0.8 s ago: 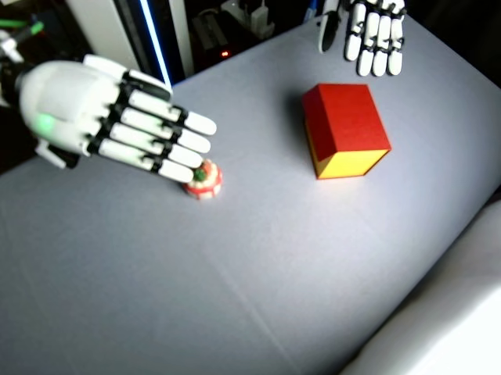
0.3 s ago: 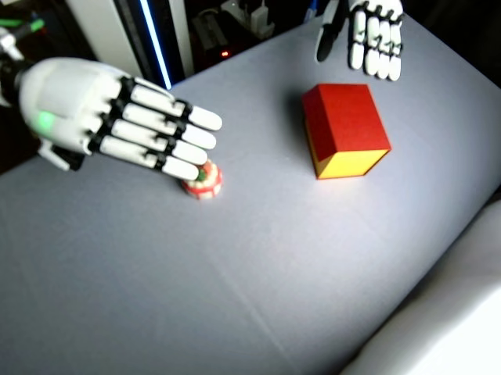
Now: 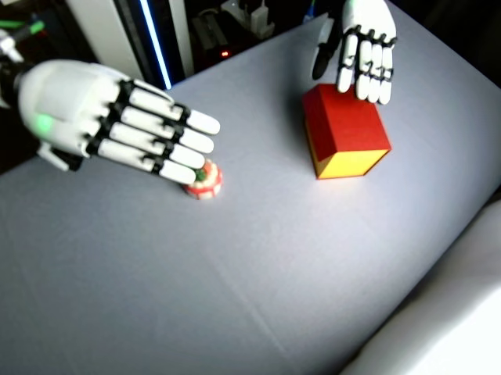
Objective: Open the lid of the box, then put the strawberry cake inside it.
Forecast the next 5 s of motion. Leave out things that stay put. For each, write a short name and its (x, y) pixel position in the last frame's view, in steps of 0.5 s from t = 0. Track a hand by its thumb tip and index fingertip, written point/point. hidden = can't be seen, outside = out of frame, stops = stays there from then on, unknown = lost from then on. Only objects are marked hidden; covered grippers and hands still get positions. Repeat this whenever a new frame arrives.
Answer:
red and yellow lidded box: (344, 130) (346, 133) (345, 135) (347, 136) (355, 141) (359, 145) (359, 145) (360, 147) (363, 150) (370, 151) (393, 143)
left robot hand: (172, 102)/(218, 128) (172, 105)/(217, 132) (172, 107)/(216, 136) (172, 110)/(216, 138) (171, 111)/(215, 139) (170, 112)/(214, 141) (170, 112)/(213, 142) stops
right robot hand: (315, 78)/(343, 91) (311, 90)/(342, 111) (312, 89)/(351, 111) (327, 74)/(380, 97) (359, 65)/(433, 89) (362, 75)/(438, 90) (329, 99)/(376, 109) (320, 111)/(360, 132) (326, 109)/(378, 127) (353, 93)/(425, 105) (402, 79)/(480, 82)

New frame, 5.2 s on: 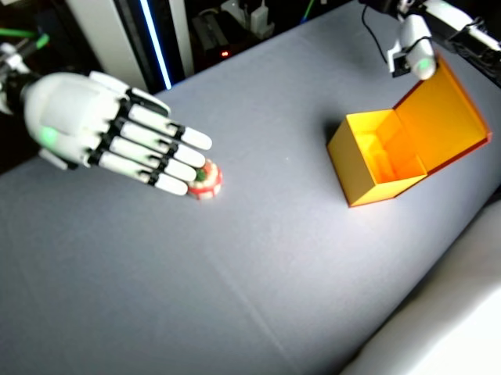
red and yellow lidded box: (406, 138) (376, 158) stops
small strawberry cake: (203, 179) (203, 179) (203, 179) (203, 179) hidden hidden hidden hidden (370, 136) (367, 143) (364, 150)
left robot hand: (169, 113)/(211, 145) (169, 113)/(211, 145) (178, 127)/(227, 159) (190, 159)/(237, 184) (248, 142)/(288, 158) (305, 125)/(340, 132) (355, 112)/(383, 112) (371, 116)/(398, 116) (381, 114)/(408, 112) (379, 102)/(410, 98) (378, 90)/(411, 83)
right robot hand: (425, 77)/(499, 74) (427, 82)/(499, 77) (364, 70)/(406, 74) (336, 57)/(362, 74) (329, 56)/(353, 76) (321, 56)/(344, 77) (314, 57)/(336, 79) (306, 63)/(334, 85) (302, 65)/(333, 87) (304, 63)/(334, 85) (305, 61)/(336, 83)

